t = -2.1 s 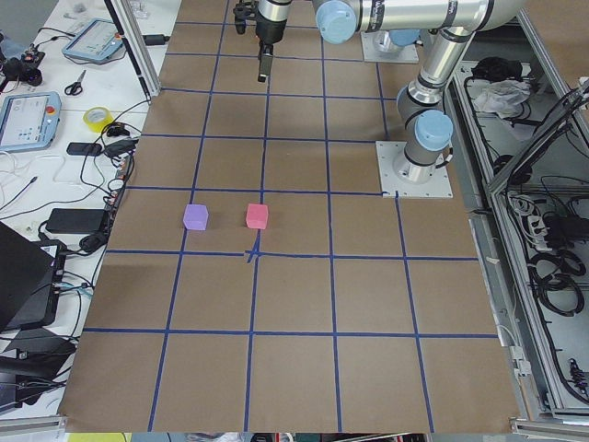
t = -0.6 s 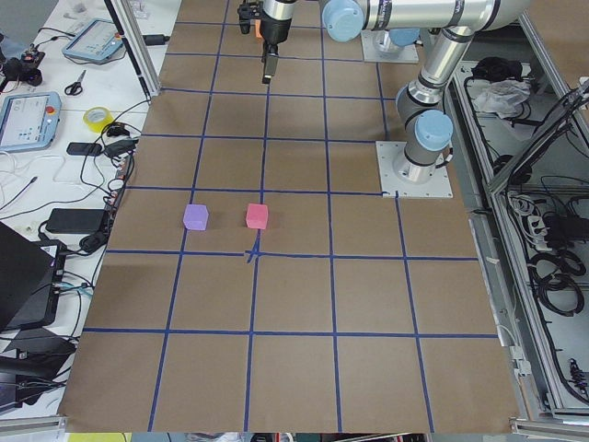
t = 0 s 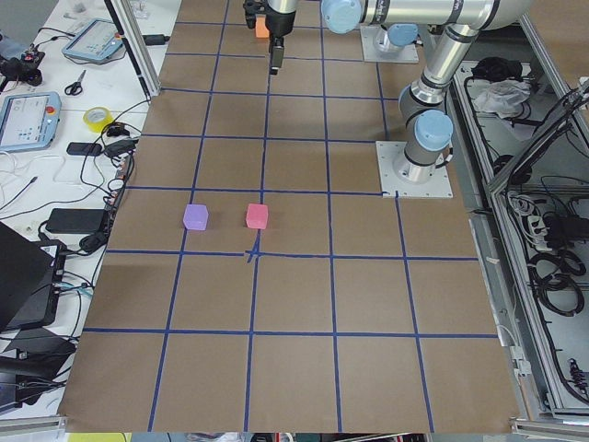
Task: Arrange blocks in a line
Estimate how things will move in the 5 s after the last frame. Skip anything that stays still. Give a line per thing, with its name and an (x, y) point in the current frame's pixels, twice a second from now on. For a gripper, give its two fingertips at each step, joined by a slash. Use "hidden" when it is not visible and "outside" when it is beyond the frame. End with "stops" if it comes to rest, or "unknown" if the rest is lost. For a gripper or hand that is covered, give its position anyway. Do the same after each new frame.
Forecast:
orange block: (262, 28) (262, 28) (262, 28) (262, 28) (262, 28) (262, 28) (260, 28) (255, 30) (250, 31) (246, 45) (244, 70)
robot's right gripper: outside outside outside (256, 12)/(254, 1) (256, 23)/(256, 13) (260, 31)/(259, 21) (265, 35)/(265, 26) (263, 29)/(263, 22) (253, 32)/(254, 25) (247, 58)/(249, 50) (243, 87)/(245, 79)

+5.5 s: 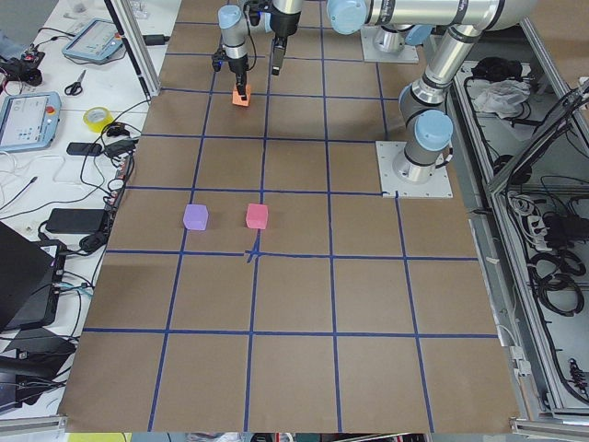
robot's left gripper: (274, 75)/(277, 57) (274, 76)/(277, 57) (274, 78)/(277, 60) (272, 80)/(275, 62) (263, 91)/(266, 72) (242, 103)/(244, 84) (230, 104)/(230, 85) (226, 99)/(224, 80) (234, 98)/(232, 81) (239, 107)/(239, 92) (233, 103)/(233, 93)
robot's right gripper: (245, 101)/(246, 94) (245, 103)/(247, 93) (246, 95)/(248, 83) (249, 62)/(250, 49) (260, 20)/(259, 8) outside outside stops

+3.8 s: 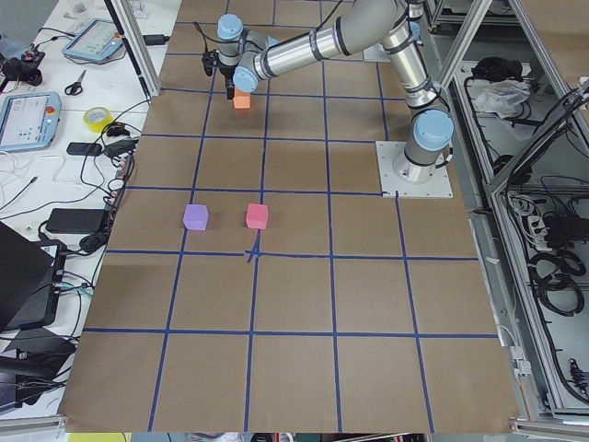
orange block: (241, 97) (238, 96) (234, 95) (229, 102) (218, 130) (219, 164) (220, 197) (224, 211) (230, 216) stops
robot's left gripper: (231, 99)/(229, 81) (239, 103)/(237, 87) (237, 105)/(237, 96) (222, 110)/(223, 100) (212, 144)/(214, 132) (209, 188)/(213, 175) (210, 211)/(214, 198) (220, 219)/(222, 205) (226, 225)/(227, 211) stops

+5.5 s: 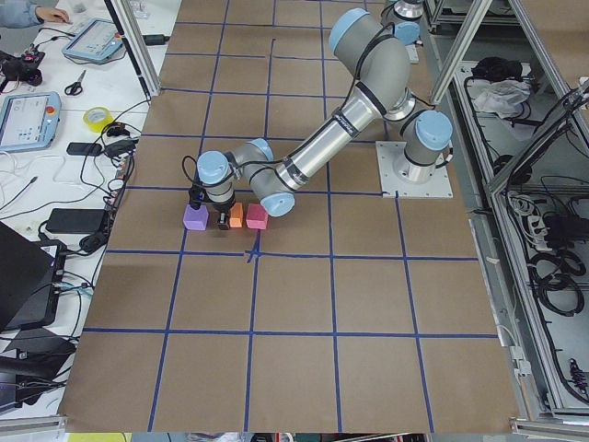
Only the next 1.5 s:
robot's left gripper: (228, 226)/(230, 208) (224, 209)/(229, 187) (230, 126)/(239, 106) (250, 69)/(259, 50)

